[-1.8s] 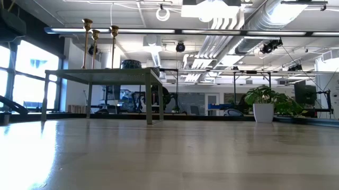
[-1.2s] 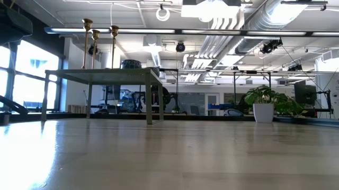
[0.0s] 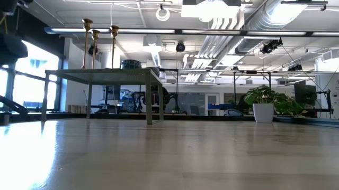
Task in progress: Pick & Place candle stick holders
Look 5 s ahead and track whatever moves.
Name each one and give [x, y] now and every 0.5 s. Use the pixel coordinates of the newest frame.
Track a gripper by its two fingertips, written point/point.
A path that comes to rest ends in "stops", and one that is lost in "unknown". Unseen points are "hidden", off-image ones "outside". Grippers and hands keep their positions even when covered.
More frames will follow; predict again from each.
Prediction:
blue-grey patterned candle holder: hidden hidden hidden [28, 17] hidden [129, 13] [107, 26] [101, 36] [106, 47] [104, 60] [109, 64]
robot's left gripper: outside outside outside [60, 28]/[35, 1] [131, 4]/outside [129, 27]/[139, 18] [102, 31]/[114, 25] [88, 45]/[106, 45] [100, 52]/[119, 51] [95, 61]/[115, 63] [92, 68]/[114, 70]

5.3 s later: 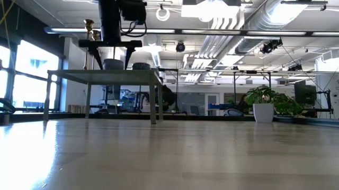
robot's left gripper: [103, 70]/[123, 69] [102, 70]/[123, 69] [104, 66]/[124, 65] [119, 47]/[136, 39] [135, 10]/outside outside outside outside outside [80, 12]/[79, 12] [87, 31]/[86, 31]

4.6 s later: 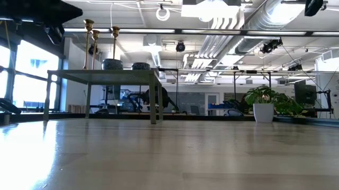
robot's left gripper: [81, 12]/[81, 11] [87, 33]/[87, 32] [86, 42]/[86, 41] [86, 44]/[86, 43] [87, 50]/[87, 49] [88, 55]/[88, 54] [88, 55]/[88, 54] [88, 55]/[88, 54] [86, 54]/[86, 54] stops
robot's right gripper: outside outside outside [280, 5]/[280, 6] [277, 28]/[277, 29] [266, 43]/[265, 48] [262, 48]/[261, 52] stops

